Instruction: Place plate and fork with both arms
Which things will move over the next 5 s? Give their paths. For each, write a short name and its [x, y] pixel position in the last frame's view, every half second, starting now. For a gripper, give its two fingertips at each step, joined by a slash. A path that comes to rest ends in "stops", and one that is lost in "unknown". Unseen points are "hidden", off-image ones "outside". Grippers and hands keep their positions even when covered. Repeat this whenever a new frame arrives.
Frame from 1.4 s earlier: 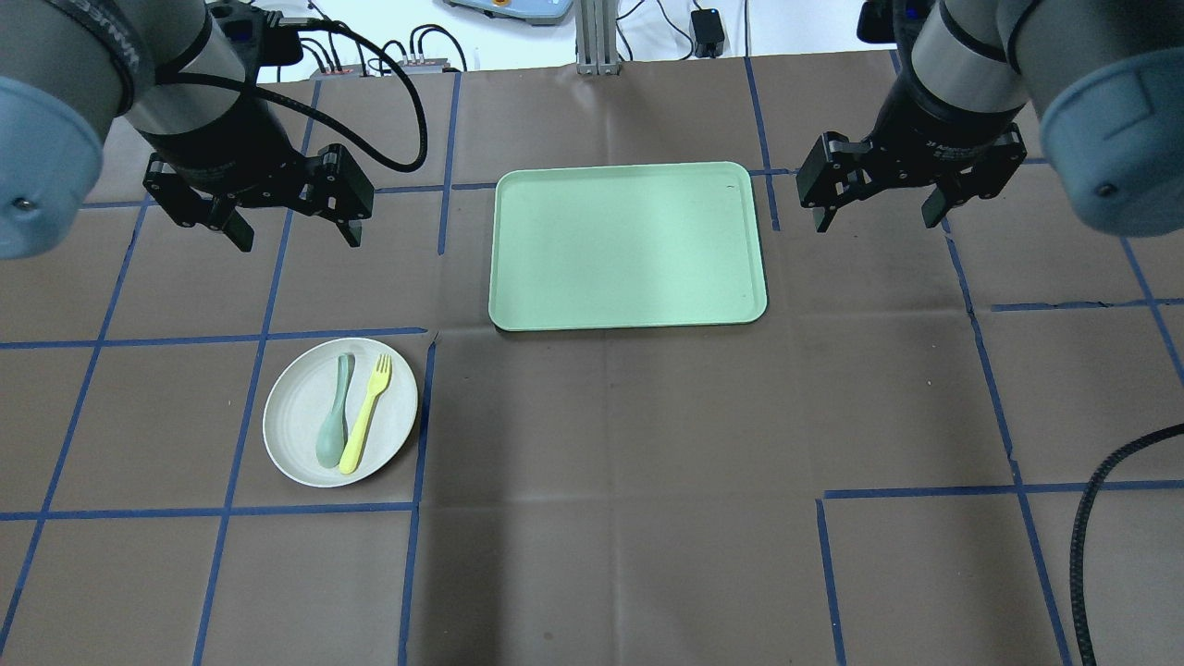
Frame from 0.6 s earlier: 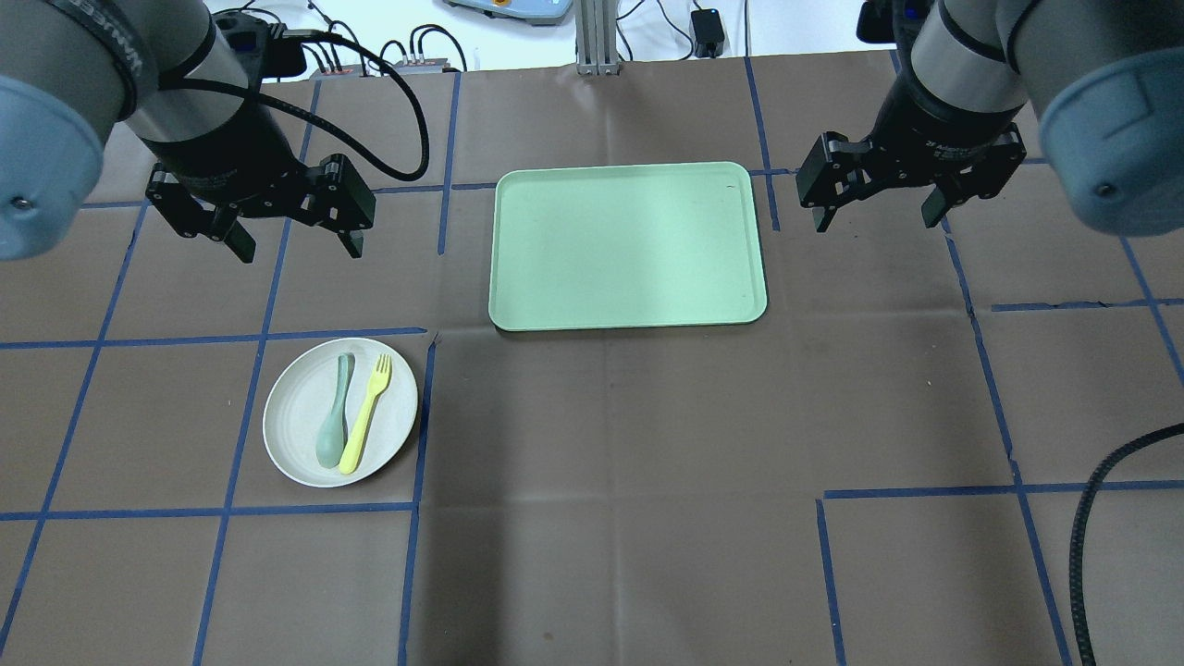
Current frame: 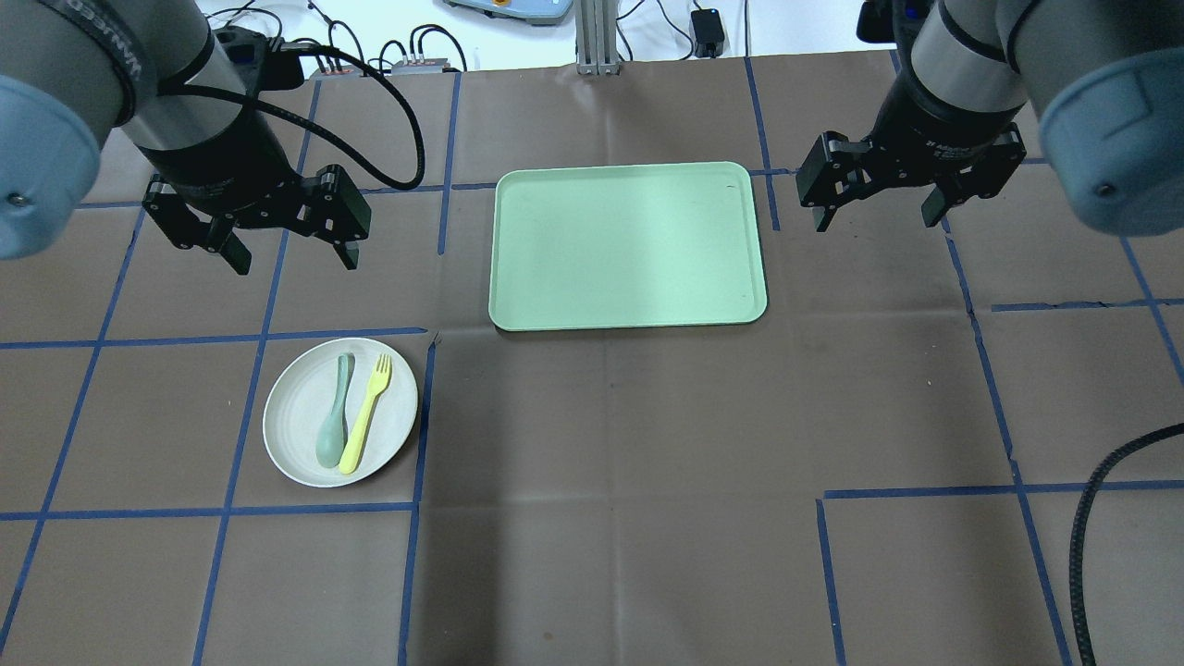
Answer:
white round plate: [340, 413] [340, 413] [340, 413] [340, 413] [340, 413] [340, 413] [340, 413] [340, 413] [342, 408] [349, 392] [397, 352]
yellow plastic fork: [366, 413] [366, 413] [366, 413] [366, 413] [366, 413] [366, 413] [366, 413] [366, 413] [368, 408] [373, 392] [420, 353]
pale green spoon: [335, 414] [335, 414] [335, 414] [335, 414] [335, 414] [335, 414] [335, 414] [335, 414] [337, 410] [343, 395] [390, 357]
robot's left gripper: [251, 265]/[349, 260] [215, 284]/[307, 279] [189, 317]/[260, 308] [203, 356]/[261, 349] [235, 384]/[283, 378] [253, 408]/[293, 401] [258, 418]/[291, 412] [270, 421]/[291, 417] [277, 421]/[282, 419] [280, 407]/[283, 406] [318, 381]/[320, 380]

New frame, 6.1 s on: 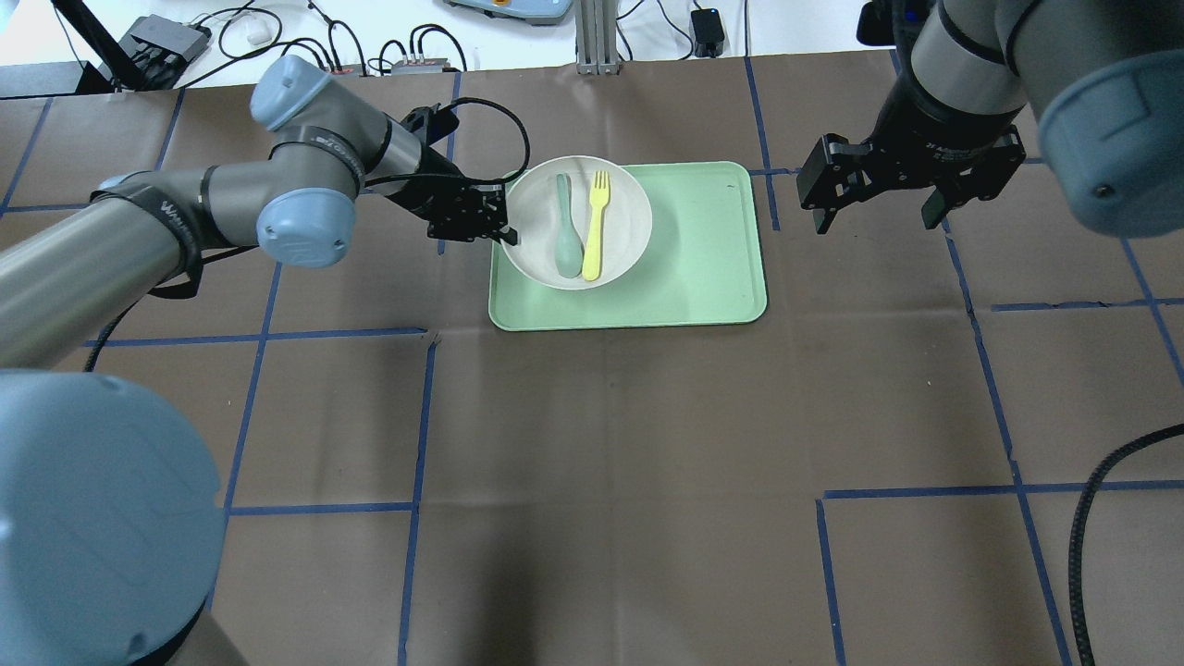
white round plate: [577, 222] [604, 226] [614, 226] stops
yellow plastic fork: [596, 224] [622, 228] stops
pale green spoon: [568, 229] [595, 232] [605, 231] stops
robot's left gripper: [509, 241]/[512, 239] [550, 231]/[552, 230] [552, 239]/[554, 238] [540, 239]/[570, 225] [484, 219]/[543, 197] [367, 231]/[446, 225] [270, 270]/[362, 270] [251, 315]/[347, 312] [247, 328]/[345, 323] [221, 333]/[322, 333] [210, 345]/[316, 338]
robot's right gripper: [823, 224]/[922, 221] [823, 224]/[922, 221] [823, 224]/[922, 221] [823, 224]/[922, 220] [823, 223]/[922, 219] [824, 216]/[923, 212] [812, 194]/[909, 191] [738, 159]/[828, 155] [637, 165]/[715, 165] [616, 195]/[683, 195] [621, 211]/[669, 211]

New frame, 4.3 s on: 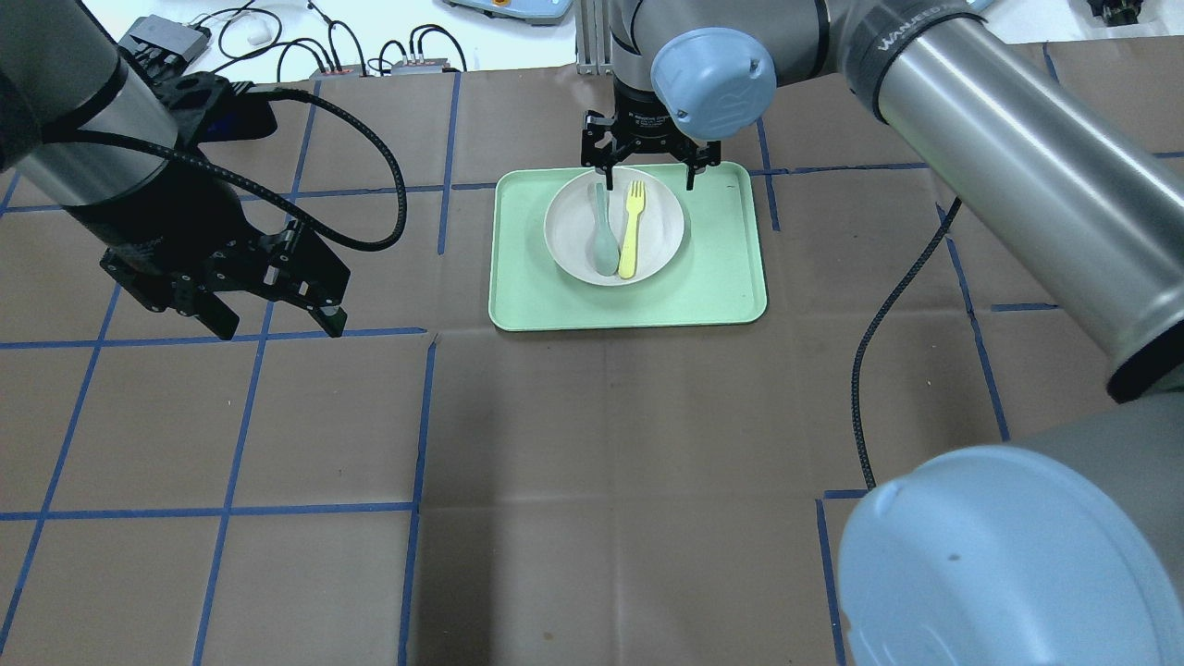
yellow plastic fork: [631, 228] [631, 228] [631, 228] [631, 228] [631, 228] [631, 228] [633, 229] [633, 220] [641, 210] [687, 207] [731, 223]
robot's left gripper: [239, 330]/[338, 327] [212, 341]/[315, 340] [211, 348]/[318, 336] [218, 350]/[326, 341] [209, 355]/[319, 347] [202, 365]/[314, 357] stops
robot's right gripper: [618, 182]/[690, 183] [616, 205]/[675, 205] [627, 216]/[660, 217] [624, 222]/[655, 223] [625, 227]/[654, 228] [626, 231]/[652, 232] [632, 231]/[646, 231] [633, 223]/[643, 223] [637, 211]/[649, 211] [682, 208]/[694, 207] [734, 228]/[745, 228]

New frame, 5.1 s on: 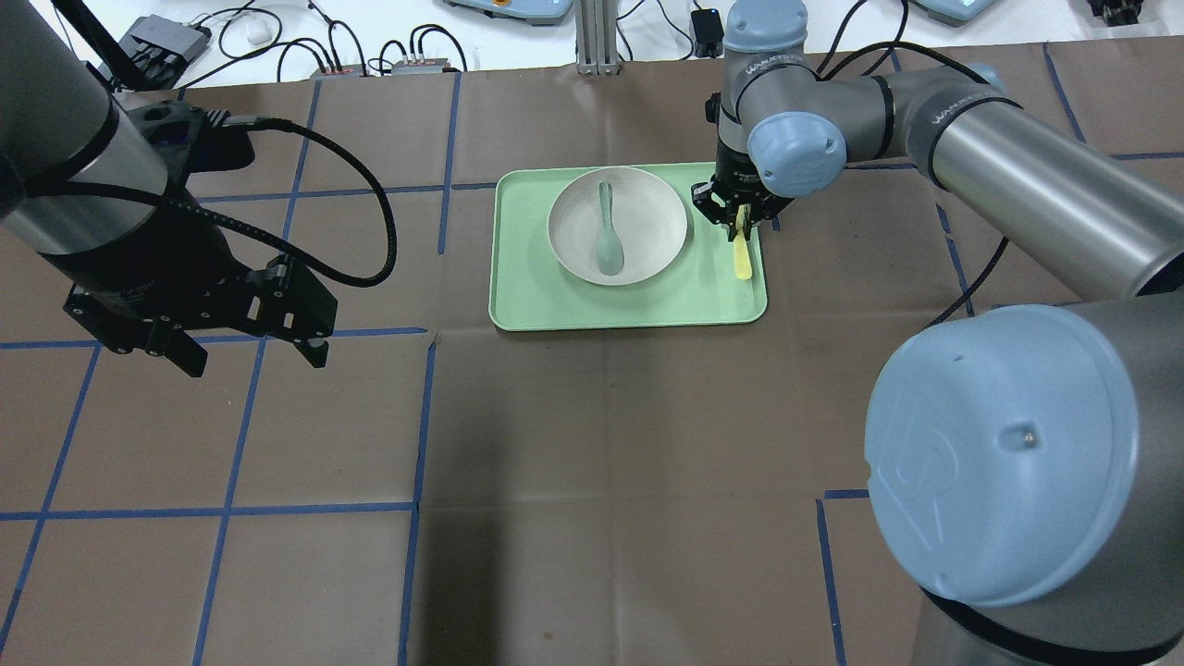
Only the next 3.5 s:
robot's right gripper: [735, 234]/[747, 233] [726, 235]/[737, 234] [722, 232]/[742, 231] [709, 215]/[769, 212] [728, 185]/[800, 180] [788, 172]/[877, 165] [830, 188]/[931, 183] [831, 218]/[934, 213]

